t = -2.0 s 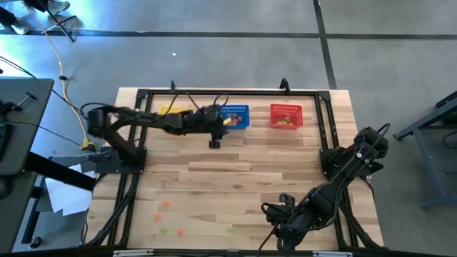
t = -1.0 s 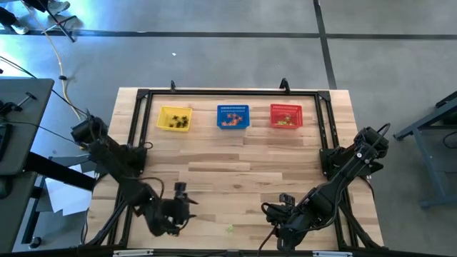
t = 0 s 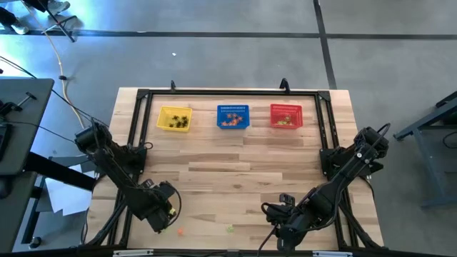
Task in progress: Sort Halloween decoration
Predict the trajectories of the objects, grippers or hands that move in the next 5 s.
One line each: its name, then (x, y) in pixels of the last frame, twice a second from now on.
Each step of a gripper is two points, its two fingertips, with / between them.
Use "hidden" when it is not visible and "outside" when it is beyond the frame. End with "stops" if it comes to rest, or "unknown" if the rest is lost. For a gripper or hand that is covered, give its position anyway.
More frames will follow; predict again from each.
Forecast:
robot's left gripper: (162, 195)/(167, 203) (162, 197)/(168, 205) (166, 201)/(170, 207) (168, 204)/(168, 205) (170, 206)/(171, 207) (168, 205)/(173, 212) (160, 210)/(167, 216) (162, 206)/(168, 213) (163, 206)/(166, 209) (165, 208)/(165, 208) (166, 211)/(166, 211)

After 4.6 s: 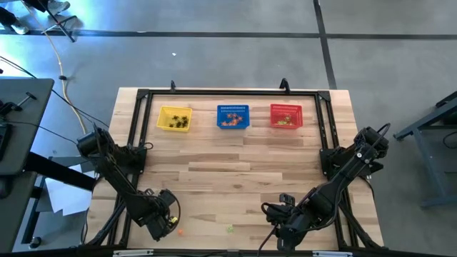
robot's left gripper: (165, 209)/(165, 209) (166, 211)/(166, 211) (168, 208)/(168, 208) (197, 174)/(197, 174) (232, 134)/(232, 134) (230, 109)/(230, 109) (231, 111)/(231, 111) (230, 117)/(230, 117) (229, 116)/(232, 119) (229, 117)/(234, 122) (217, 121)/(223, 127)

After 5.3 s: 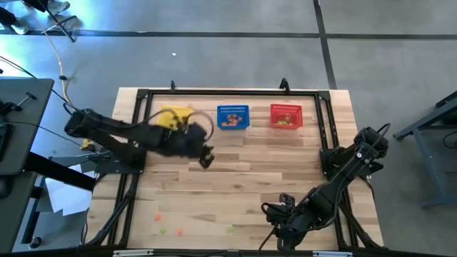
robot's left gripper: (207, 140)/(213, 146) (187, 191)/(192, 199) (174, 230)/(179, 237) (176, 229)/(181, 237) (178, 226)/(182, 234) (179, 226)/(179, 227) (179, 226)/(179, 226) (176, 217)/(176, 217) (177, 210)/(177, 210) (197, 187)/(197, 187) (223, 143)/(223, 143)

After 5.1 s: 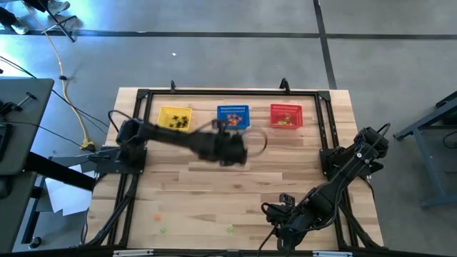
robot's left gripper: (228, 135)/(228, 135) (234, 108)/(234, 108) (237, 102)/(237, 102) (237, 113)/(237, 113) (236, 115)/(237, 116) (233, 115)/(236, 121) (210, 132)/(212, 140) (199, 188)/(199, 197) (218, 216)/(216, 225) (228, 223)/(225, 231) (229, 226)/(226, 234)

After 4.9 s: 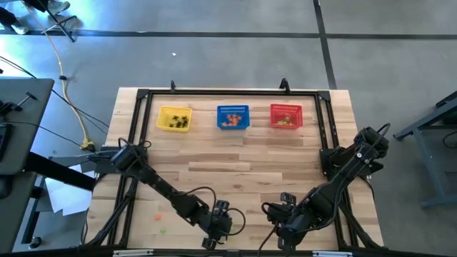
green toy spider: hidden hidden hidden hidden hidden hidden hidden (262, 150) (263, 141) (263, 140) (263, 145)
robot's left gripper: (229, 226)/(227, 234) (231, 225)/(228, 234) (228, 225)/(228, 226) (227, 225)/(227, 225) (227, 225)/(227, 225) (230, 221)/(230, 221) (247, 195)/(247, 195) (261, 158)/(261, 158) (262, 139)/(262, 139) (262, 141)/(262, 141) (263, 146)/(263, 146)
robot's right gripper: (274, 232)/(275, 223) (273, 233)/(274, 224) (273, 233)/(274, 224) (273, 234)/(274, 224) (273, 234)/(274, 225) (273, 234)/(274, 224) (273, 234)/(274, 225) (273, 234)/(274, 225) (273, 234)/(274, 225) (273, 233)/(273, 224) (266, 227)/(266, 217)

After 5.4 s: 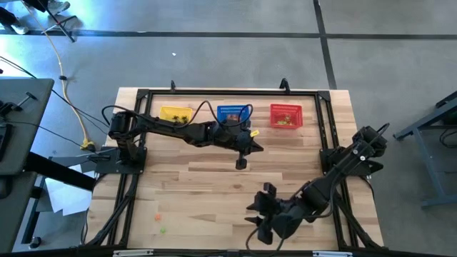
robot's right gripper: (246, 219)/(248, 210) (243, 215)/(245, 206) (241, 207)/(245, 200) (252, 198)/(256, 191) (274, 170)/(280, 164) (275, 164)/(281, 159) (275, 161)/(281, 156) (277, 160)/(282, 155) (276, 164)/(281, 159) (263, 168)/(268, 162) (270, 161)/(275, 154)

